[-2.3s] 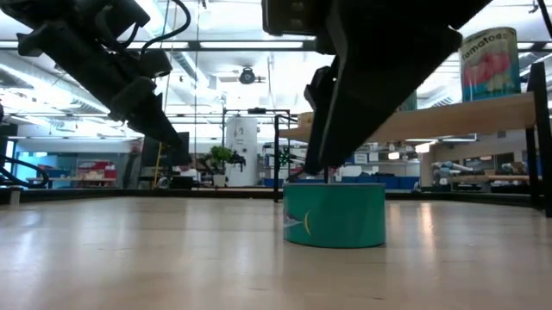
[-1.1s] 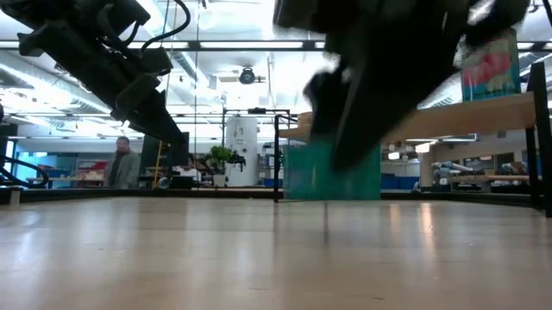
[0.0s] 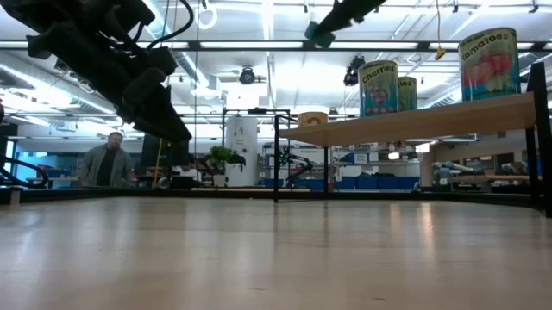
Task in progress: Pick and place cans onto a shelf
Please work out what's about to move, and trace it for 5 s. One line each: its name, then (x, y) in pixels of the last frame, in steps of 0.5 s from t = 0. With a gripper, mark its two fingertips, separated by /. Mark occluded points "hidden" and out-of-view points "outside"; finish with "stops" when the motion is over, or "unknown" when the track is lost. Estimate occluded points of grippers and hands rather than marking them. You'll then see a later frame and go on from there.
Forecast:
short green can: (320, 34) (321, 68) (329, 104) hidden hidden hidden hidden hidden hidden hidden hidden
robot's left gripper: (180, 141)/(190, 138) (181, 145)/(191, 141) (183, 143)/(192, 142) (187, 139)/(197, 137) (188, 137)/(199, 135) (188, 138)/(198, 135) (201, 122)/(213, 115) (212, 109)/(222, 98) (241, 84)/(242, 65) (291, 89)/(307, 74) (330, 85)/(355, 75)
robot's right gripper: (315, 31)/(319, 31) (314, 76)/(320, 78) (326, 100)/(323, 104) (331, 116)/(330, 122) (332, 123)/(331, 129) (327, 114)/(328, 119) (363, 51)/(367, 64) (397, 26)/(398, 44) (404, 65)/(403, 75) (410, 84)/(405, 88) (428, 73)/(421, 77)

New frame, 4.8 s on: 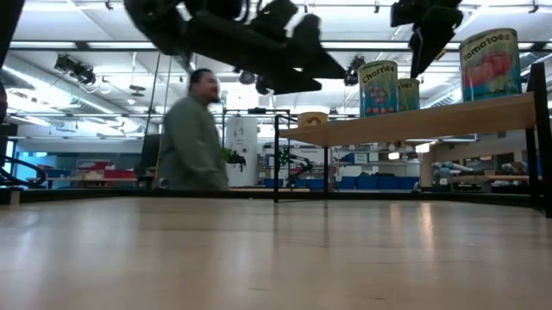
yellow and teal can: (405, 99) (405, 99) (398, 99) (395, 99) (392, 100) (389, 100) (386, 100) hidden hidden hidden (385, 100)
robot's left gripper: (320, 86)/(343, 74) (332, 100)/(358, 89) (344, 102)/(371, 92) (342, 100)/(370, 91) (317, 94)/(341, 82) (301, 93)/(322, 80) (294, 83)/(314, 65) (287, 92)/(307, 81) (277, 79)/(295, 67) (247, 79)/(258, 66) (241, 86)/(247, 72)
robot's right gripper: (417, 75)/(411, 80) (424, 93)/(417, 95) (403, 94)/(394, 98) (388, 90)/(380, 93) (391, 65)/(386, 67) (415, 90)/(411, 93) (394, 92)/(391, 96) (400, 54)/(395, 61) (414, 25)/(411, 51) (394, 75)/(405, 85) (364, 87)/(381, 95)

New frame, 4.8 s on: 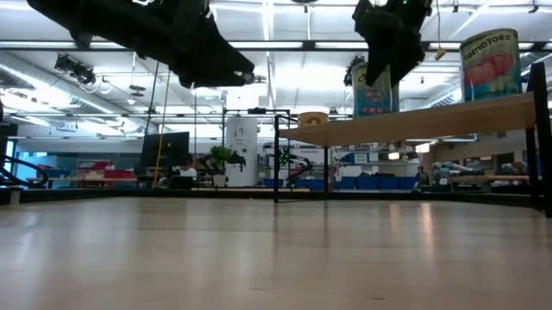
robot's left gripper: (245, 82)/(253, 68) (239, 89)/(244, 75) (241, 74)/(238, 53) (238, 58)/(215, 24) (278, 72)/(276, 56) (292, 82)/(300, 69) (282, 98)/(288, 92) (272, 84)/(280, 76) (266, 77)/(268, 68) (250, 47)/(245, 27) (251, 54)/(251, 33)
robot's right gripper: (369, 85)/(384, 93) (350, 81)/(368, 91) (337, 74)/(354, 83) (391, 49)/(399, 59) (412, 90)/(419, 90) (394, 98)/(398, 94) (402, 92)/(409, 97) (372, 93)/(393, 102) (373, 76)/(392, 90) outside/(370, 26) outside

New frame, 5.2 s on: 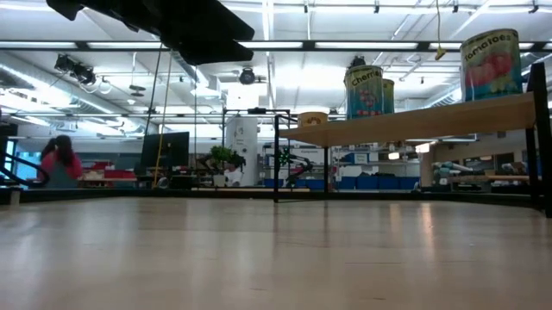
carrots can: hidden hidden hidden hidden hidden hidden hidden (491, 28) (414, 41) (414, 69) (426, 87)
robot's right gripper: outside outside outside outside outside outside outside outside/(467, 20) (420, 20)/(421, 41) (417, 55)/(417, 72) (424, 76)/(427, 89)

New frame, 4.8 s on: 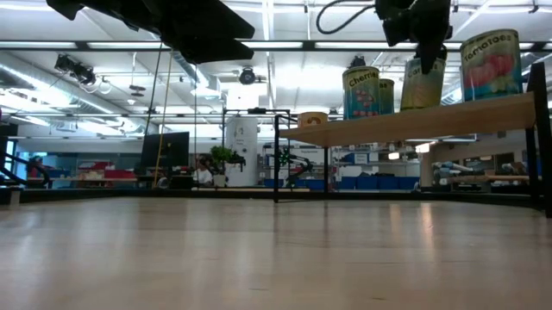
carrots can: (423, 87) (432, 87) (441, 88) (435, 91) (430, 93) stops
robot's left gripper: (253, 54)/(253, 34) (253, 54)/(253, 34) (260, 32)/(263, 3) (262, 23)/outside (261, 20)/outside (261, 18)/outside (261, 18)/outside outside outside outside outside
robot's right gripper: (425, 73)/(426, 87) (424, 76)/(427, 89) (441, 77)/(442, 89) (433, 76)/(435, 89) (429, 81)/(432, 93) (428, 84)/(433, 94) (424, 82)/(431, 94) (421, 46)/(426, 62) outside outside outside

